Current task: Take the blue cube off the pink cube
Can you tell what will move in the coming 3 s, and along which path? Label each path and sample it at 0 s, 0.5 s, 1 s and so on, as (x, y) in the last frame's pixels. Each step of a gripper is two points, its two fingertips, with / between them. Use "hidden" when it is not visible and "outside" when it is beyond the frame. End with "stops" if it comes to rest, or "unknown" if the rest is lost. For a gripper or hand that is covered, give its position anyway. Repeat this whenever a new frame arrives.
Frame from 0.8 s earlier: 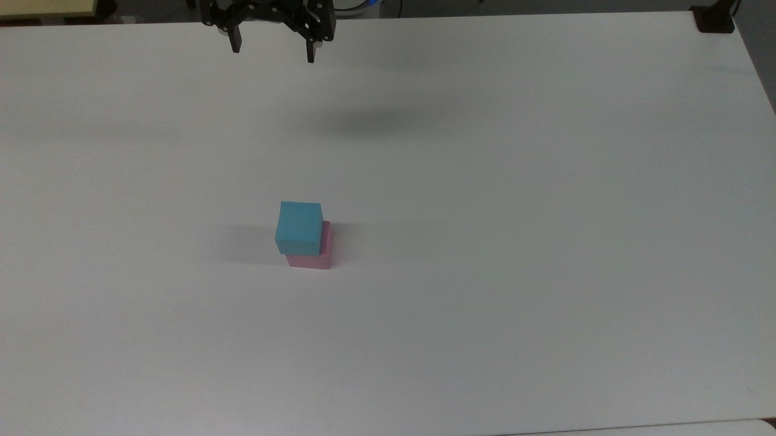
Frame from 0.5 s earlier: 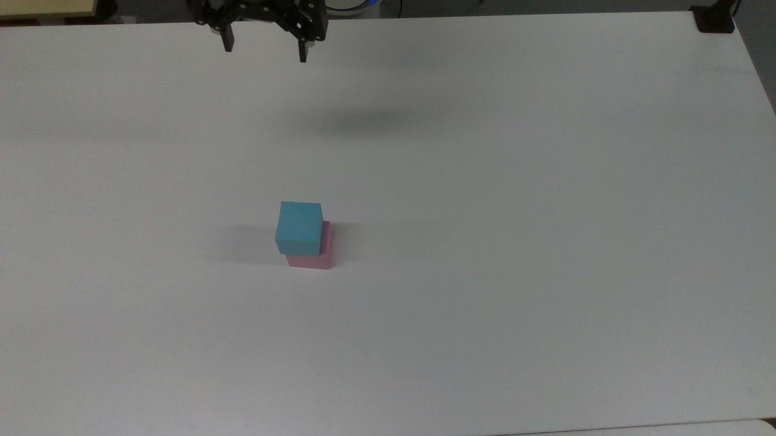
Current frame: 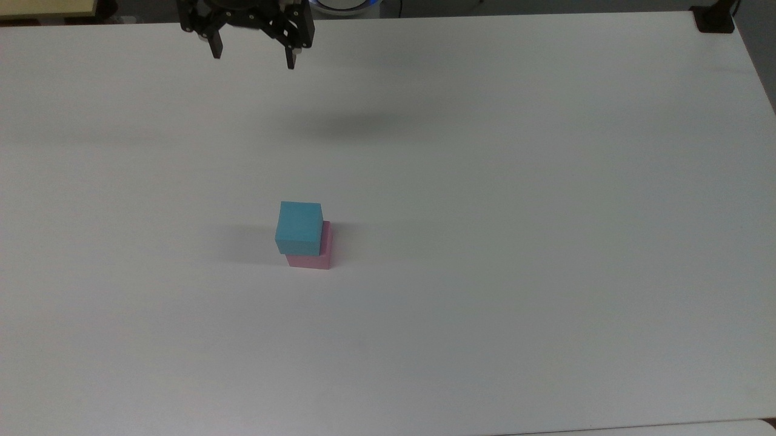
blue cube: (299, 229) (299, 229) (301, 229) (303, 230) (270, 224) (192, 233) (180, 237)
gripper: (222, 55)/(288, 64) (233, 133)/(297, 140) (270, 208)/(328, 211) (296, 228)/(331, 231) (261, 221)/(299, 225) (177, 226)/(212, 231) (159, 228)/(214, 236)

